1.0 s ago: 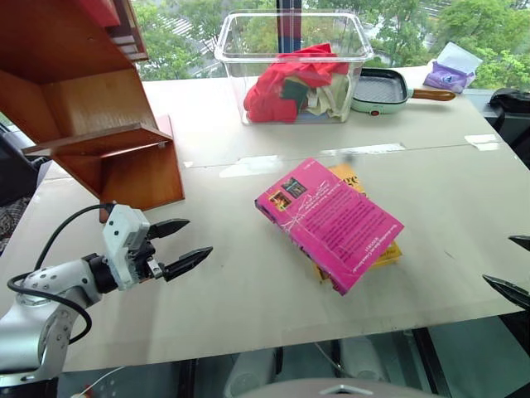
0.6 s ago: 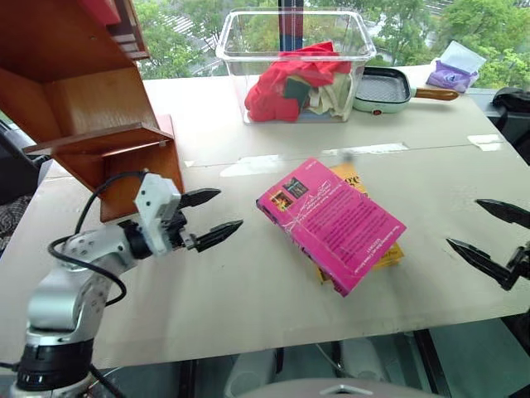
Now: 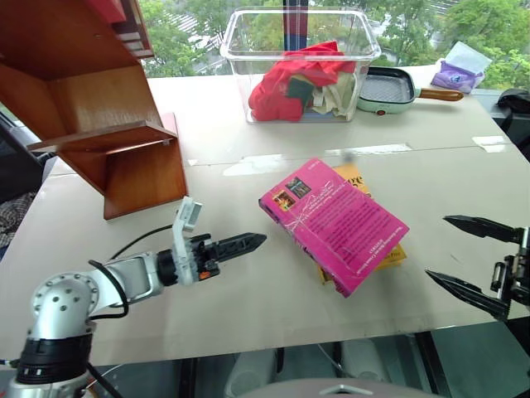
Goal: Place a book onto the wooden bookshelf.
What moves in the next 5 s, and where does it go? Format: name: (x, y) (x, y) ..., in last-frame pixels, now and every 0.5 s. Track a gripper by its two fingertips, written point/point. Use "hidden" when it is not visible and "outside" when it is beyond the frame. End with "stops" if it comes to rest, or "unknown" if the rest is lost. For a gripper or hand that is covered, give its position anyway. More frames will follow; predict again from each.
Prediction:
pink book: (334, 225) (336, 225) (337, 226) (338, 226) (332, 219) (262, 125) (294, 37) (206, 64) (119, 91) (88, 104) (90, 107)
left gripper: (263, 238)/(267, 237) (283, 241)/(294, 224) (291, 238)/(303, 217) (298, 234)/(308, 217) (299, 225)/(307, 214) (243, 146)/(247, 132) (224, 37)/(227, 2) (158, 63)/(161, 35) (92, 89)/(95, 68) (100, 112)/(105, 99) (167, 140)/(178, 141)
right gripper: (442, 218)/(425, 270) (476, 228)/(456, 279) (487, 202)/(471, 253) (480, 205)/(468, 257) (469, 214)/(459, 266) (447, 197)/(433, 246) (437, 178)/(423, 225) (440, 156)/(425, 205) (443, 134)/(426, 185) (447, 138)/(429, 188) (452, 163)/(432, 208)

